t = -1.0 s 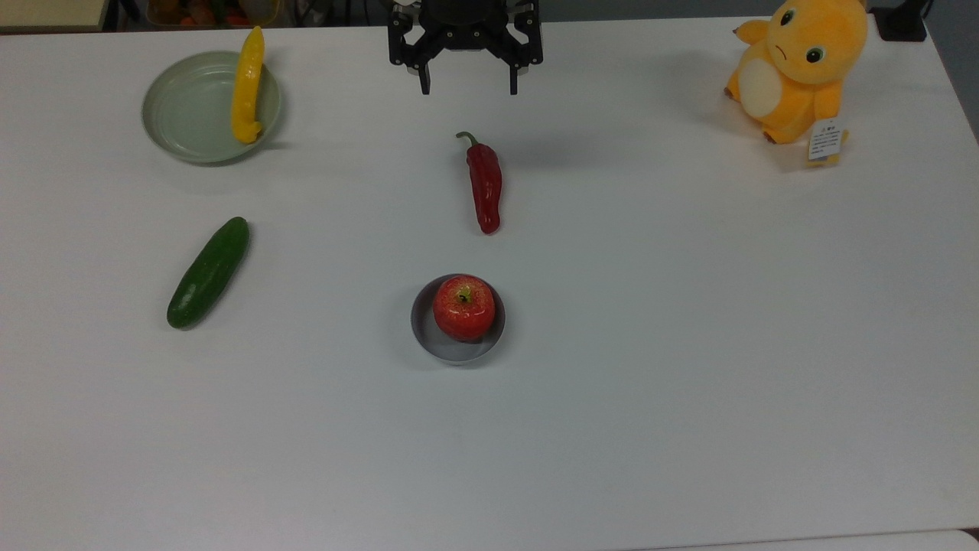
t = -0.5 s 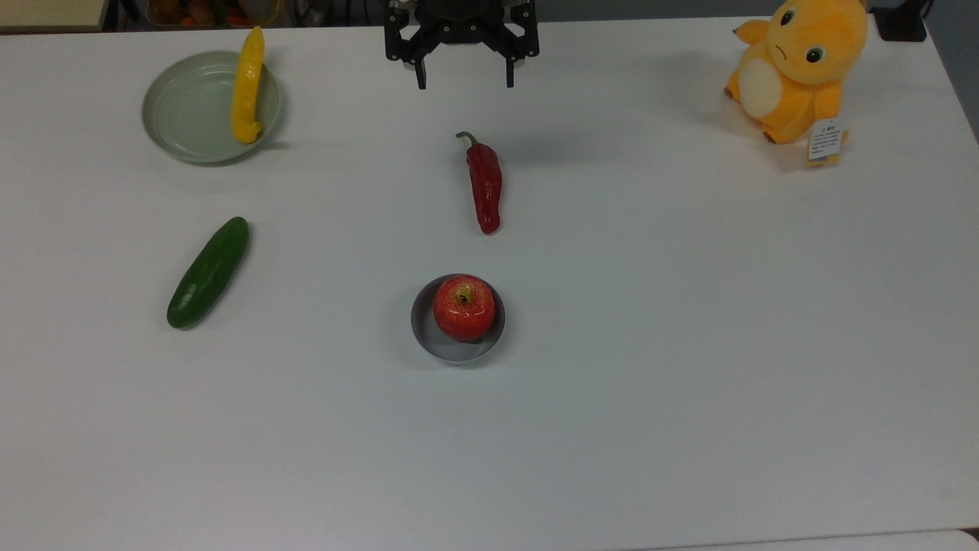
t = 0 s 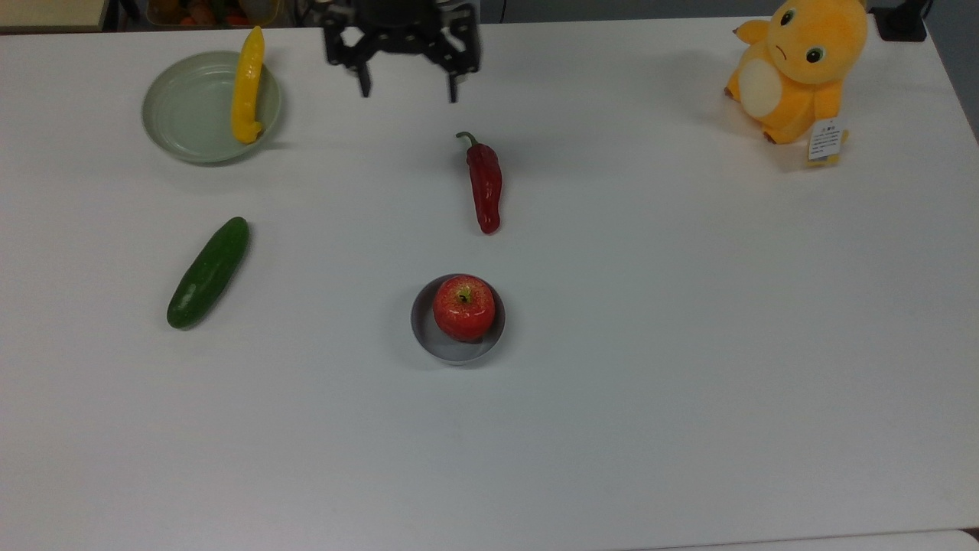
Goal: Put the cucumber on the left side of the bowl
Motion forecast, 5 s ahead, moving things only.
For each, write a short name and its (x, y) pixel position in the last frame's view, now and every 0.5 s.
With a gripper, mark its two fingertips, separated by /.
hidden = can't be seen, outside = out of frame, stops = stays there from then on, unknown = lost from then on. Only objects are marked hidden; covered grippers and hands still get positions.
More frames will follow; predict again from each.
green cucumber: (208, 272) (208, 272) (208, 272) (208, 272) (208, 272) (208, 272) (208, 273) (214, 279) (207, 281) (188, 250) (247, 241)
gripper: (376, 90)/(456, 94) (260, 145)/(331, 162) (187, 148)/(251, 175) (152, 170)/(212, 199) (155, 199)/(212, 229) (162, 225)/(215, 258) (188, 251)/(240, 284) (211, 274)/(237, 290) (204, 275)/(230, 292) (183, 251)/(212, 267) (240, 238)/(274, 249)

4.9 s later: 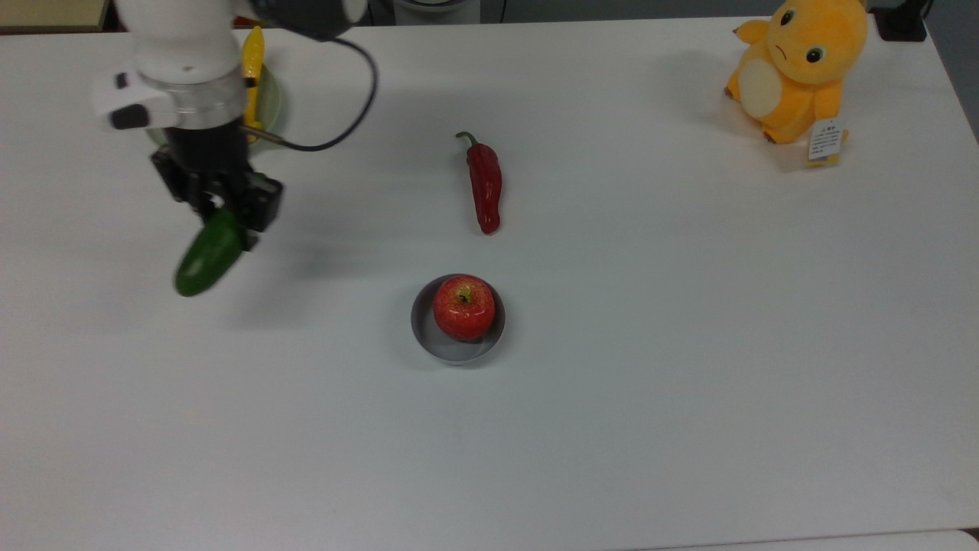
green cucumber: (220, 239) (396, 256) (511, 261) (542, 281) (545, 294) (518, 286) (535, 285) (520, 285) (524, 285) stops
gripper: (212, 232)/(245, 245) (377, 255)/(415, 261) (492, 262)/(530, 263) (537, 286)/(571, 284) (527, 292)/(562, 290) (509, 288)/(578, 286) (493, 223)/(567, 223) (424, 141)/(504, 149) (412, 93)/(493, 102) (421, 98)/(500, 105) (429, 99)/(507, 105)

